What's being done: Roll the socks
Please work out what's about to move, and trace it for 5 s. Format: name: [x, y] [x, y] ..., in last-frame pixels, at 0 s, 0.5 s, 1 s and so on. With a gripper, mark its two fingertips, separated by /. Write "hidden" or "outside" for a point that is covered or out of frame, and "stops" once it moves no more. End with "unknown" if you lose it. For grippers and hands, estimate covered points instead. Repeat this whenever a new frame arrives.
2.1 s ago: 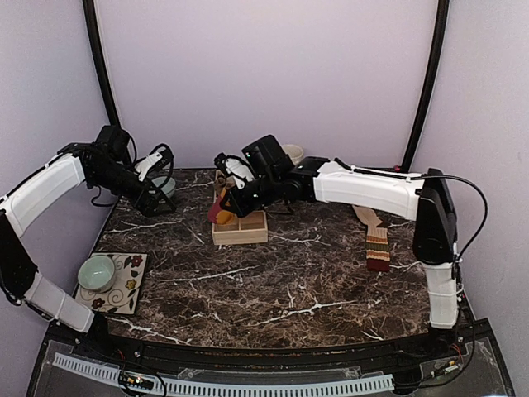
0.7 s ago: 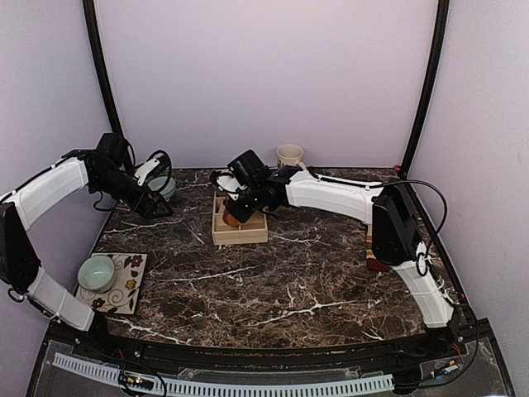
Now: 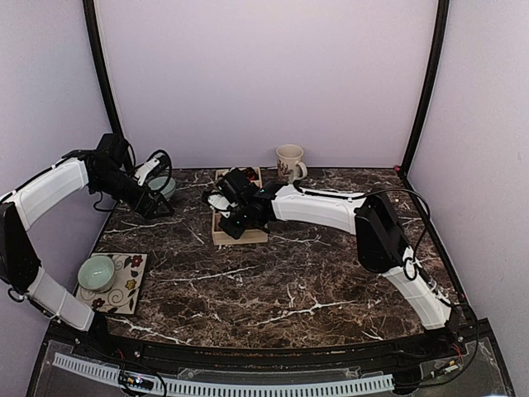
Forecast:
beige striped sock: hidden hidden hidden hidden [374, 233] [374, 233] [374, 233] [372, 232] [362, 227] [337, 221] hidden
robot's left gripper: [159, 200]/[173, 212] [159, 201]/[174, 213] [159, 202]/[174, 214] [160, 202]/[174, 214] [159, 202]/[174, 215] [155, 198]/[170, 211] [154, 195]/[169, 210] [157, 199]/[172, 212] [157, 201]/[170, 216] [161, 202]/[170, 218] [189, 219]/[191, 238]
robot's right gripper: [227, 226]/[229, 223] [227, 224]/[229, 222] [226, 223]/[228, 220] [217, 228]/[234, 207] [214, 218]/[236, 194] [261, 175]/[293, 169] [353, 225]/[381, 232] [374, 250]/[396, 258] [339, 245]/[360, 250] [258, 254]/[280, 255] [276, 233]/[300, 238]

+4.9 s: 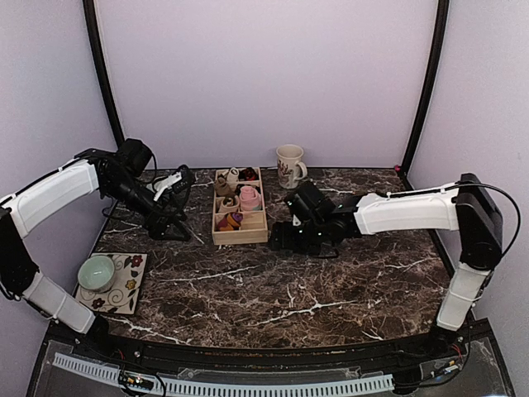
beige striped sock: hidden [336, 222] [336, 223] [336, 225] [333, 226] [311, 230] [300, 234] [298, 235] [297, 235] [295, 238] [291, 243]
robot's left gripper: [186, 217]/[188, 237] [212, 232]/[211, 251] [226, 239]/[225, 255] [224, 243]/[223, 259] [223, 241]/[222, 258] [221, 239]/[220, 257] [220, 239]/[219, 258] [220, 241]/[219, 262] [220, 241]/[219, 262] [220, 243]/[219, 263] [225, 242]/[224, 262]
robot's right gripper: [270, 243]/[296, 247] [294, 216]/[311, 221] [292, 218]/[311, 222] [296, 227]/[317, 228] [330, 212]/[348, 214] [303, 214]/[320, 214] [287, 219]/[308, 218] [295, 274]/[308, 264] [290, 281]/[299, 269] [284, 277]/[291, 264] [278, 277]/[279, 275]

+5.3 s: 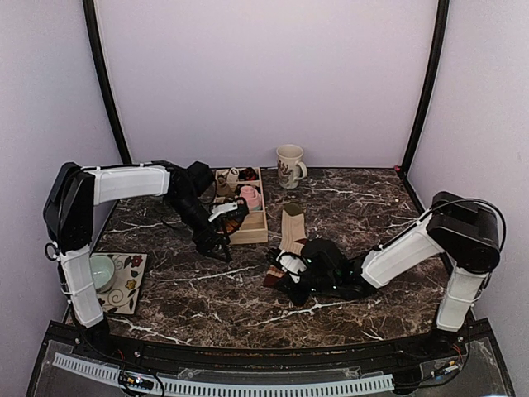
beige striped sock: [288, 246] [286, 255] [286, 256] [287, 254] [287, 253] [287, 253] [287, 253] [287, 252] [286, 253] [284, 257] [283, 257]
robot's left gripper: [230, 243]/[230, 261] [243, 252]/[237, 272] [258, 285]/[247, 304] [271, 286]/[264, 299] [274, 286]/[269, 298] [274, 289]/[268, 300] [272, 292]/[272, 293] [270, 290]/[270, 290] [271, 290]/[271, 290] [264, 297]/[264, 297] [263, 297]/[263, 297]
robot's right gripper: [275, 286]/[275, 286] [276, 300]/[276, 300] [280, 298]/[280, 298] [282, 293]/[282, 293] [280, 292]/[280, 292] [280, 292]/[280, 292] [280, 291]/[283, 291] [298, 299]/[304, 291] [285, 307]/[291, 292] [280, 304]/[285, 291] [276, 305]/[281, 293]

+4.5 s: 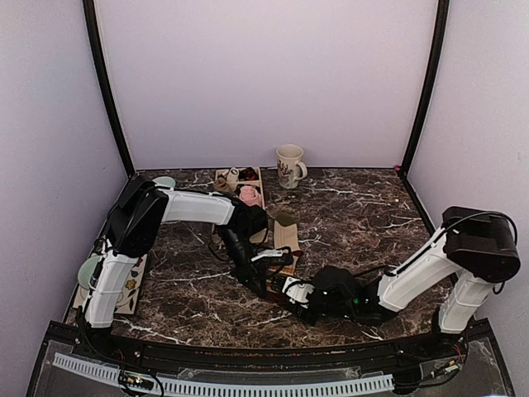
robot's left gripper: [264, 297]/[264, 297] [263, 297]/[262, 298] [261, 296]/[261, 297] [262, 292]/[258, 299] [244, 276]/[240, 290] [258, 301]/[249, 315] [266, 295]/[257, 308] [267, 293]/[261, 303] [267, 291]/[266, 294] stops
robot's right gripper: [279, 304]/[284, 291] [276, 305]/[280, 294] [274, 299]/[274, 298] [277, 301]/[278, 301] [279, 300]/[279, 300] [275, 301]/[275, 300] [275, 300]/[276, 300] [276, 302]/[277, 301] [279, 303]/[284, 298] [311, 275]/[336, 264] [308, 299]/[320, 281]

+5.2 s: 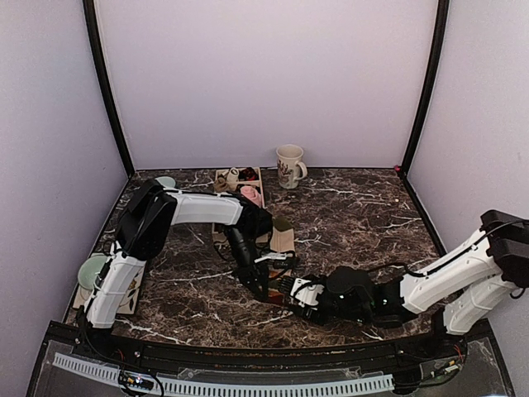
robot's left gripper: [264, 300]/[264, 300] [261, 304]/[261, 304] [261, 304]/[261, 304] [261, 303]/[260, 303] [257, 293]/[253, 300] [244, 270]/[239, 282] [253, 294]/[244, 309] [260, 293]/[254, 303] [262, 297]/[255, 307] [264, 296]/[263, 297] [266, 297]/[265, 298]
robot's right gripper: [284, 304]/[291, 284] [269, 316]/[271, 299] [266, 314]/[269, 302] [269, 307]/[271, 302] [268, 307]/[268, 306] [272, 308]/[272, 307] [272, 307]/[272, 307] [273, 307]/[273, 307] [273, 306]/[274, 306] [278, 304]/[282, 301] [299, 316]/[305, 305]

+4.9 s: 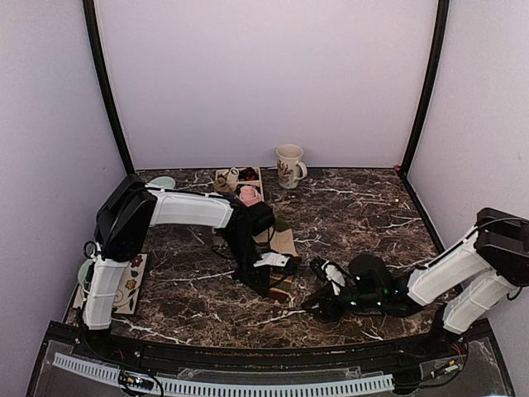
beige striped sock: [280, 260] [277, 262] [276, 265] [276, 265] [276, 265] [276, 265] stops
robot's left gripper: [266, 296]/[266, 297] [264, 304]/[263, 304] [261, 307]/[261, 307] [260, 309]/[260, 309] [259, 309]/[259, 309] [259, 309]/[259, 309] [258, 310]/[258, 310] stops
robot's right gripper: [301, 306]/[308, 299] [278, 312]/[282, 297] [272, 317]/[273, 302] [268, 319]/[269, 304] [266, 316]/[266, 307] [269, 319]/[270, 304] [273, 319]/[274, 304] [266, 324]/[266, 310] [266, 322]/[267, 308] stops

